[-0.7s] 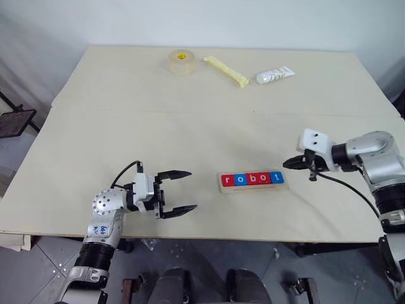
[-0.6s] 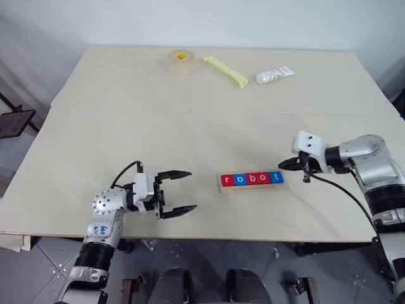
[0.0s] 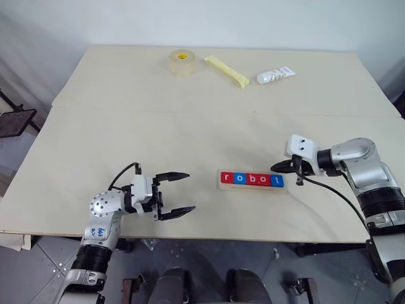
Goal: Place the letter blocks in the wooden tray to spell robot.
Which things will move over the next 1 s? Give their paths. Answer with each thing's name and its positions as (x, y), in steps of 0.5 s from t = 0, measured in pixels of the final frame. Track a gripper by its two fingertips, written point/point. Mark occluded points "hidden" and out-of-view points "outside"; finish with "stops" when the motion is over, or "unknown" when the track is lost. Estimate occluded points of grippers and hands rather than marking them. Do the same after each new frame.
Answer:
left gripper: (190, 175)/(196, 207) (189, 171)/(194, 202) (171, 156)/(178, 184)
right gripper: (271, 168)/(271, 170) (287, 151)/(284, 161) (320, 174)/(315, 201)

